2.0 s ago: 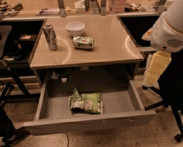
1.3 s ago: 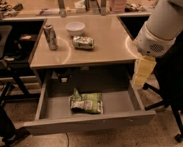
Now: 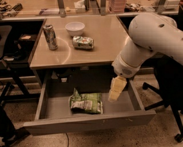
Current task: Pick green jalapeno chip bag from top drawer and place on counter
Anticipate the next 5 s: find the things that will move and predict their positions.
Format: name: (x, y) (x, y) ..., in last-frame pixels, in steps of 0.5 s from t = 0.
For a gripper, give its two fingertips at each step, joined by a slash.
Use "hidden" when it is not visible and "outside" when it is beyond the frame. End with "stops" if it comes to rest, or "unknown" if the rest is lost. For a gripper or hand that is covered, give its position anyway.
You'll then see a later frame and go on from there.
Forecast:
green jalapeno chip bag: (86, 103) (86, 103) (86, 103) (86, 103) (86, 103) (86, 103) (86, 103) (86, 103) (86, 103) (86, 102) (87, 99)
robot gripper: (112, 100)/(112, 65) (102, 101)/(103, 68) (99, 102)/(100, 71) (93, 103)/(94, 73) (89, 106)/(91, 77) (87, 109)/(89, 80) (85, 111)/(89, 83) (85, 113)/(89, 86) (85, 110)/(87, 93) (85, 105)/(86, 98) (86, 101)/(87, 95)

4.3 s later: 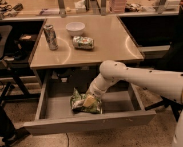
green jalapeno chip bag: (86, 103) (86, 100) (87, 97) (96, 89) (109, 84) (119, 75) (125, 63) (124, 53) (122, 51) (119, 43) (116, 34)
robot gripper: (85, 106)/(86, 99) (86, 102)/(87, 96) (87, 98)/(88, 93) (96, 91)/(96, 86) (109, 87)/(109, 81) (119, 77)/(119, 71) (125, 65)/(124, 60) (123, 55)/(123, 50) (122, 53)/(122, 48) (119, 45)/(118, 40) (116, 36)/(115, 32)

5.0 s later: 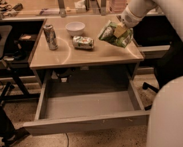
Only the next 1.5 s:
green jalapeno chip bag: (116, 34) (113, 35) stops
robot gripper: (116, 36)/(115, 32) (113, 37)/(112, 32) stops

